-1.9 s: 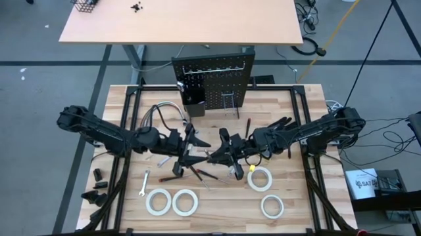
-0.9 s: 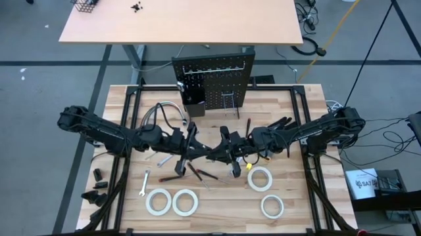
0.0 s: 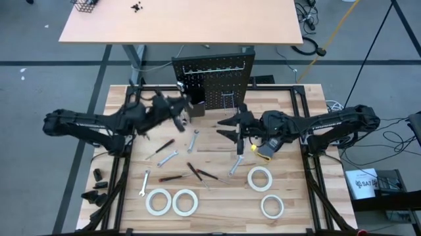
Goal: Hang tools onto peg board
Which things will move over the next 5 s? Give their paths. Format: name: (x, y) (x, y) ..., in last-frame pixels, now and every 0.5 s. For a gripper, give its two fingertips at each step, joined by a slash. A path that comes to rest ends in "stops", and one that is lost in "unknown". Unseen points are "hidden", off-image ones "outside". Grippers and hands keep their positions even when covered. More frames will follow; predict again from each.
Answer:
silver wrench: (189, 102) (191, 95) (195, 95) (199, 98) stops
silver wrench: (236, 165) (236, 165) (236, 165) (236, 165) (236, 165) (236, 165) (236, 165) (236, 165) (234, 165) (229, 166) (225, 167)
robot's left gripper: (190, 95)/(191, 96) (191, 84)/(191, 85) (193, 85)/(195, 88) (179, 79)/(182, 82) (178, 127)/(179, 131) (181, 149)/(181, 152) (190, 152)/(190, 156) stops
robot's right gripper: (217, 131)/(218, 124) (218, 131)/(219, 124) (218, 129)/(219, 123) (218, 130)/(219, 123) (217, 143)/(217, 137) (209, 165)/(210, 160) (233, 171)/(232, 165) (239, 166)/(237, 160) (239, 166)/(235, 162) (237, 167)/(237, 166) (229, 164)/(229, 164)

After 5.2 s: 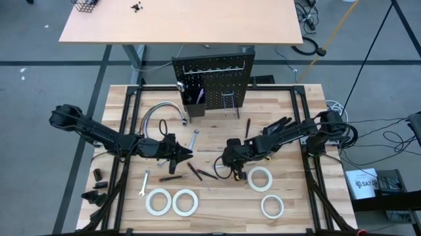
silver wrench: (226, 167) (226, 167) (226, 167) (226, 167) (226, 167) (226, 166) (228, 165) (232, 155) (222, 132) (217, 126) (216, 126)
robot's left gripper: (193, 153)/(193, 156) (205, 158)/(205, 160) (215, 166)/(215, 166) (212, 166)/(212, 166) (211, 166)/(211, 166) (213, 164)/(213, 165) (212, 150)/(213, 155) (212, 143)/(213, 146) (211, 129)/(213, 133) (219, 127)/(220, 132) (218, 124)/(220, 129)
robot's right gripper: (228, 166)/(228, 164) (230, 168)/(230, 167) (229, 168)/(229, 167) (224, 169)/(224, 164) (229, 168)/(230, 162) (232, 168)/(232, 167) (230, 166)/(230, 164) (231, 154)/(231, 152) (228, 133)/(229, 132) (220, 133)/(220, 132) (219, 133)/(219, 132)

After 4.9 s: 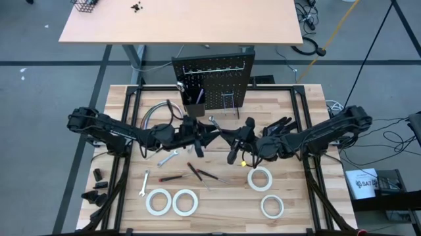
silver wrench: (216, 126) (215, 125) (216, 125) (214, 124) (214, 123) (208, 117) (196, 114) (186, 109) (187, 100) (188, 92) (188, 96)
robot's left gripper: (219, 126)/(220, 131) (217, 122)/(219, 126) (218, 123)/(218, 123) (217, 123)/(217, 123) (215, 118)/(216, 118) (212, 113)/(213, 114) (202, 112)/(202, 113) (188, 103)/(188, 103) (191, 90)/(191, 90) (191, 87)/(192, 88) (186, 82)/(191, 85)
robot's right gripper: (220, 132)/(220, 131) (217, 131)/(218, 130) (216, 132)/(219, 129) (230, 141)/(235, 128) (246, 150)/(248, 138) (242, 164)/(241, 152) (241, 168)/(240, 156) (240, 163)/(240, 151) (237, 152)/(238, 141) (235, 153)/(236, 143) (232, 153)/(234, 143)

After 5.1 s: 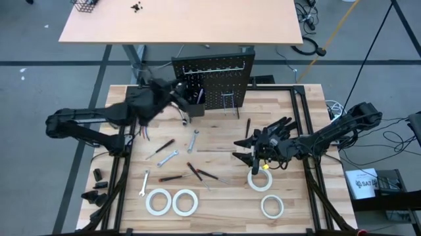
silver wrench: (193, 141) (193, 141) (193, 141) (193, 141) (194, 141) (202, 156) stops
robot's left gripper: (182, 79)/(187, 82) (185, 135)/(186, 140) (185, 146)/(186, 150) (188, 142)/(191, 145) (193, 144)/(196, 147) (202, 165)/(203, 170) (202, 161)/(203, 166) (200, 163)/(201, 167) (197, 167)/(197, 168) (191, 165)/(191, 166) (185, 155)/(185, 155)
robot's right gripper: (232, 153)/(234, 143) (228, 161)/(229, 150) (212, 165)/(214, 154) (207, 160)/(211, 150) (208, 161)/(211, 151) (212, 164)/(214, 154) (217, 167)/(217, 156) (210, 160)/(208, 150) (203, 164)/(199, 155) (206, 162)/(201, 155) (207, 162)/(204, 157)

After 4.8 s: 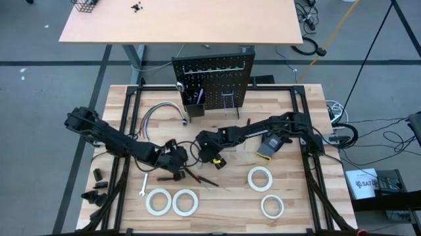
robot's left gripper: (187, 160)/(187, 160) (184, 155)/(184, 155) (192, 159)/(192, 159) (194, 165)/(194, 165) (193, 162)/(193, 162) (192, 162)/(192, 162) (192, 164)/(192, 164) stops
robot's right gripper: (206, 161)/(202, 154) (213, 161)/(213, 160) (212, 165)/(212, 164) (211, 165)/(211, 163) (211, 164)/(211, 163) (208, 165)/(208, 162) (210, 166)/(210, 161) (211, 164)/(211, 164) (211, 164)/(211, 163) (209, 163)/(209, 162) (207, 163)/(207, 162)

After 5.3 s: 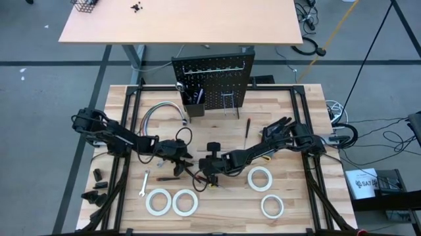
silver wrench: (202, 164) (202, 163) (202, 162) (203, 160) (204, 159) (206, 149) (209, 143) (213, 141) (213, 144) (213, 146) (213, 148)
robot's left gripper: (192, 158)/(193, 165) (193, 157)/(193, 165) (192, 157)/(191, 163) (192, 160)/(192, 162) (193, 159)/(193, 159) (195, 147)/(195, 148) (199, 143)/(199, 144) (206, 146)/(206, 147) (207, 146)/(207, 147) (207, 149)/(206, 154) (211, 147)/(212, 154)
robot's right gripper: (206, 163)/(206, 163) (205, 162)/(205, 162) (205, 162)/(205, 162) (203, 162)/(204, 162) (209, 161)/(209, 158) (230, 156)/(232, 149) (223, 149)/(224, 144) (212, 141)/(213, 134) (211, 139)/(212, 138) (212, 146)/(212, 146) (212, 144)/(212, 144)

